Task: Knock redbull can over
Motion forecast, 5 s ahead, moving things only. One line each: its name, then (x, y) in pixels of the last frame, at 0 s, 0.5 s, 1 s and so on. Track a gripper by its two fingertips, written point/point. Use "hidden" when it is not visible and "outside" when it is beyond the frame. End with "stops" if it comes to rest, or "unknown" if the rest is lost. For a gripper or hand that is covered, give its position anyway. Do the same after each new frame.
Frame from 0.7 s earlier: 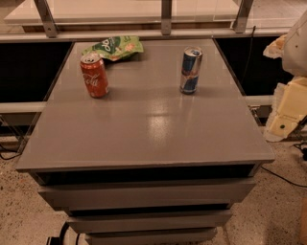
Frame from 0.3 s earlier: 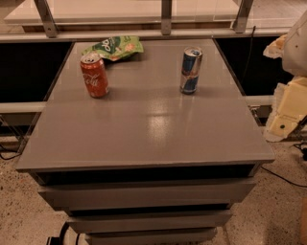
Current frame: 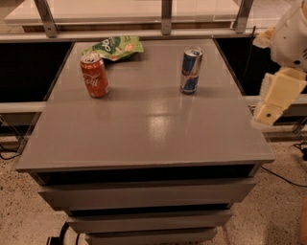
blue and silver Red Bull can: (191, 70) (191, 70) (191, 70) (191, 70) (191, 70) (191, 70) (191, 70) (192, 70) (193, 70) (193, 70) (182, 80)
robot gripper: (258, 125)/(254, 43) (236, 105)/(237, 31) (219, 98)/(228, 32) (207, 96)/(224, 41) (199, 95)/(219, 50) (189, 93)/(208, 55) (178, 88)/(197, 57) (179, 80)/(193, 56) (181, 72)/(189, 56) (181, 77)/(186, 58) (168, 91)/(170, 71)

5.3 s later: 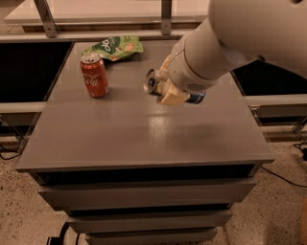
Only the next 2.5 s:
blue and silver Red Bull can: (175, 87) (190, 86) (209, 80) (216, 98) (215, 112) (212, 119)
robot gripper: (160, 101)/(160, 79) (178, 103)/(175, 81) (200, 97)/(194, 75) (208, 114)/(201, 93) (207, 128)/(201, 106) (204, 136)/(198, 113)

